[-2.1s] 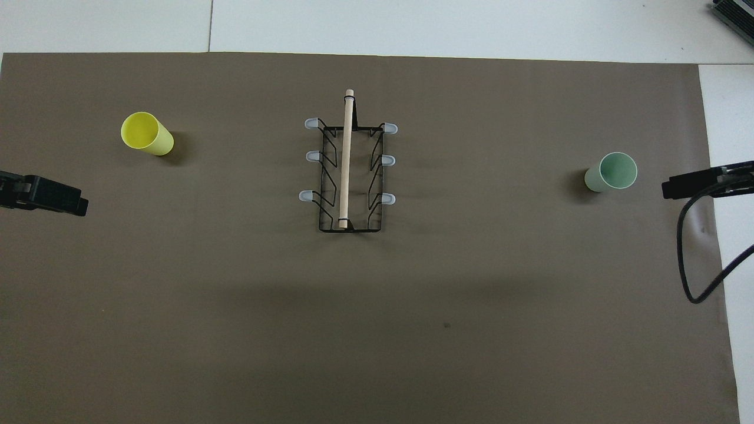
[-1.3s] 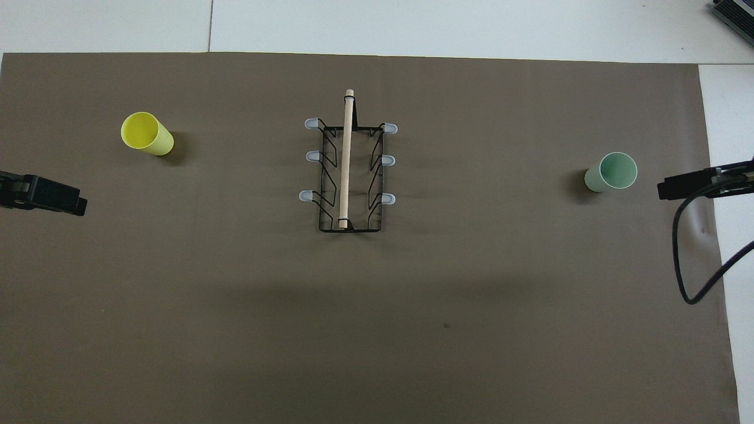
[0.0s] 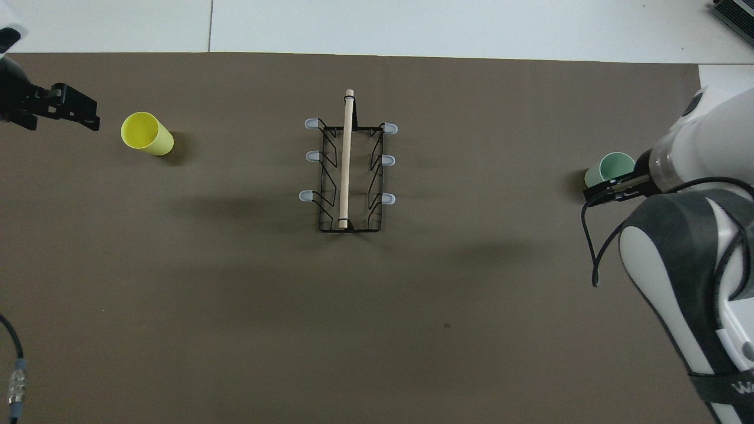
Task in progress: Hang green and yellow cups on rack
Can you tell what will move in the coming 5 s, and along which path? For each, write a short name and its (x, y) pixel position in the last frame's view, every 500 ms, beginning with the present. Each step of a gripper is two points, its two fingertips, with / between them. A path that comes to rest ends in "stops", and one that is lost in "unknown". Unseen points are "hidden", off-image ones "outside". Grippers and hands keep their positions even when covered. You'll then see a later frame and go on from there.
robot's left gripper: (92, 124)/(33, 124) (116, 109)/(68, 123) (121, 99)/(93, 134) (101, 95)/(99, 137) (103, 109)/(110, 147) (123, 132)/(132, 169) (130, 131)/(149, 163) (139, 124)/(161, 154) (146, 122)/(169, 152) (159, 119)/(176, 144) (147, 108)/(166, 133)
robot's right gripper: (652, 182)/(597, 197) (639, 177)/(589, 203) (644, 176)/(597, 207) (639, 183)/(595, 215) (639, 183)/(609, 225) (635, 182)/(614, 227) (621, 176)/(602, 221) (595, 177)/(580, 220) (579, 170)/(568, 213) (573, 165)/(566, 207) (574, 169)/(573, 210)

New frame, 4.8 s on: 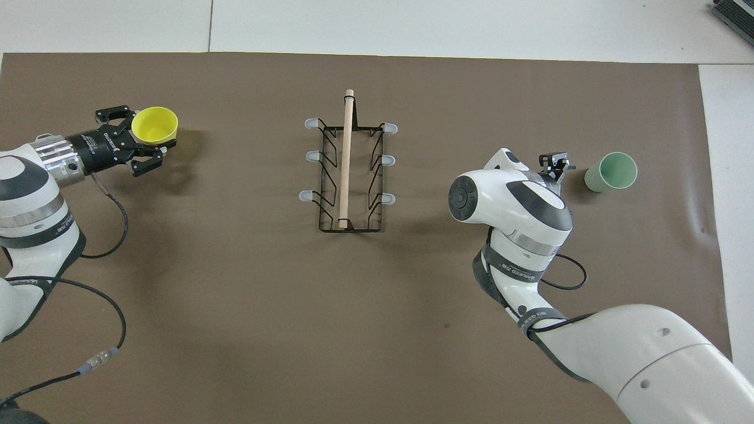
yellow cup: (154, 126) (137, 108) (125, 96) (140, 102) (161, 114) (216, 138) (251, 157) (275, 162) (295, 166) (301, 167) (302, 176)
robot's left gripper: (154, 114)/(172, 139) (136, 91)/(154, 121) (120, 74)/(132, 111) (126, 66)/(129, 108) (161, 83)/(153, 124) (231, 119)/(211, 149) (269, 150)/(238, 167) (295, 159)/(261, 169) (314, 164)/(281, 171) (323, 165)/(291, 171) (323, 168)/(292, 173)
robot's right gripper: (572, 168)/(569, 209) (585, 163)/(587, 204) (582, 159)/(587, 199) (572, 159)/(582, 197) (568, 162)/(583, 198) (568, 164)/(585, 199) (573, 165)/(591, 201) (583, 162)/(602, 198) (587, 165)/(606, 201) (596, 162)/(616, 198) (601, 159)/(621, 195)

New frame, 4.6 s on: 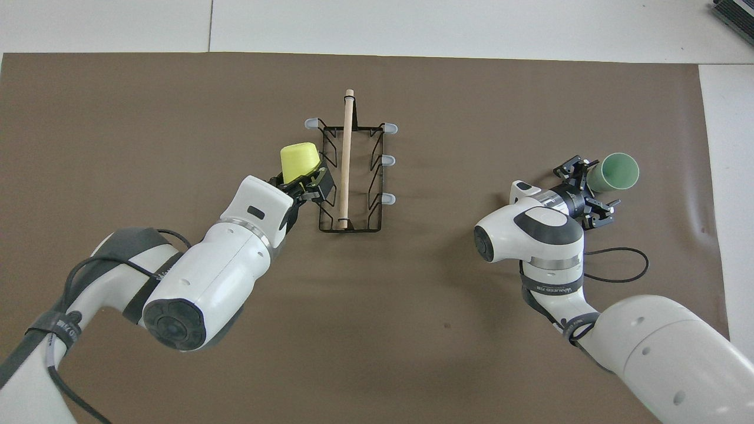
yellow cup: (302, 167) (302, 178) (303, 190) (306, 199) (310, 202) stops
green cup: (614, 173) (616, 172) (617, 172) (618, 172) (621, 171) (622, 172) (623, 170) (622, 165) (629, 160) (631, 163) (622, 170)
robot's left gripper: (322, 164)/(291, 170) (323, 173)/(293, 176) (325, 188)/(296, 191) (330, 197)/(301, 200) (334, 203)/(295, 206) (331, 193)/(289, 198) (312, 160)/(266, 169) (268, 127)/(217, 136) (202, 141)/(146, 138) (144, 171)/(85, 164) (113, 185)/(52, 174)
robot's right gripper: (597, 162)/(616, 198) (600, 159)/(620, 195) (606, 155)/(627, 190) (607, 152)/(629, 187) (610, 153)/(630, 185) (614, 155)/(630, 180) (614, 155)/(629, 178) (612, 150)/(626, 174) (616, 145)/(628, 171) (625, 146)/(634, 174) (613, 156)/(616, 185)

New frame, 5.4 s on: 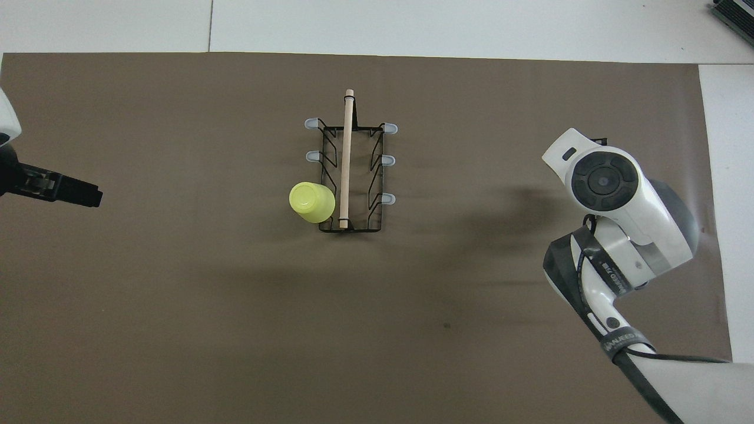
green cup: hidden (554, 184) (535, 187) (507, 188) (474, 183) (434, 174) (397, 174) (385, 176) stops
robot's right gripper: (598, 163)/(597, 193) (563, 169)/(559, 200) (544, 174)/(535, 205) (507, 177)/(496, 208) (480, 175)/(467, 205) (431, 161)/(415, 192) (406, 156)/(387, 186) (385, 164)/(365, 191) (383, 165)/(364, 191) (373, 170)/(353, 196) (378, 164)/(358, 190)

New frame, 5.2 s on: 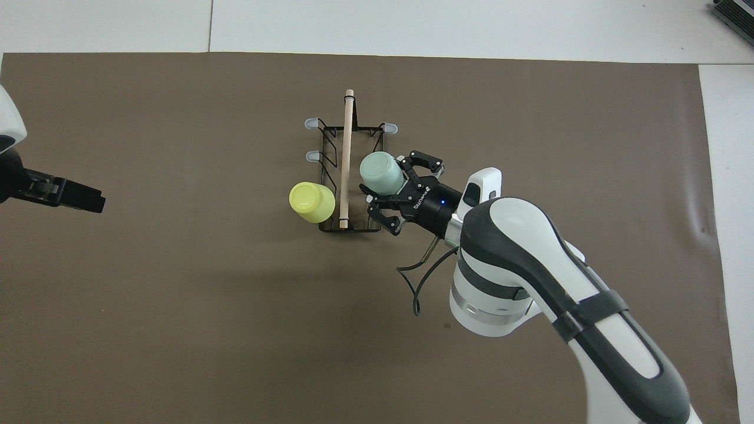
green cup: (383, 174) (395, 168) (398, 171) (401, 175) (419, 163) (422, 163) (408, 168) (394, 176) (386, 181) stops
robot's right gripper: (382, 160)/(362, 186) (394, 153)/(374, 178) (401, 154)/(381, 180) (398, 161)/(379, 186) (416, 147)/(397, 174) (416, 148)/(396, 176) (403, 154)/(383, 180) (391, 161)/(371, 186) (383, 166)/(363, 191) stops

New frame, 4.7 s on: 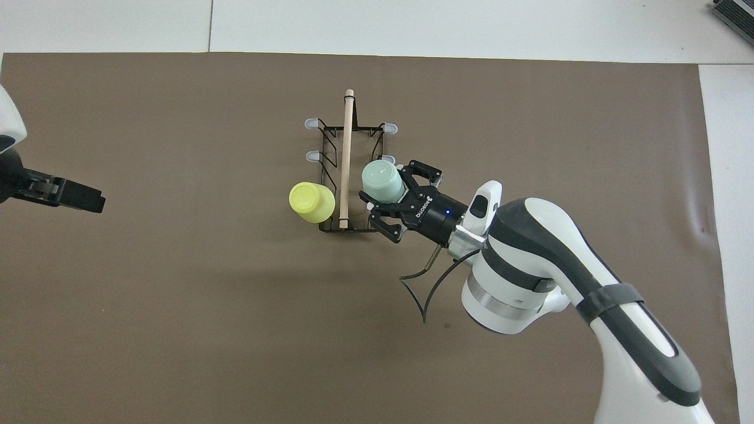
green cup: (383, 183) (383, 184) (380, 204) stops
robot's right gripper: (379, 168)/(360, 193) (379, 169)/(359, 195) (387, 165)/(359, 202) (392, 164)/(364, 200) (411, 151)/(380, 188) (432, 137)/(403, 179) (450, 140)/(430, 185) (480, 150)/(469, 195) (526, 146)/(526, 191) (580, 172)/(596, 215) (617, 190)/(640, 238)

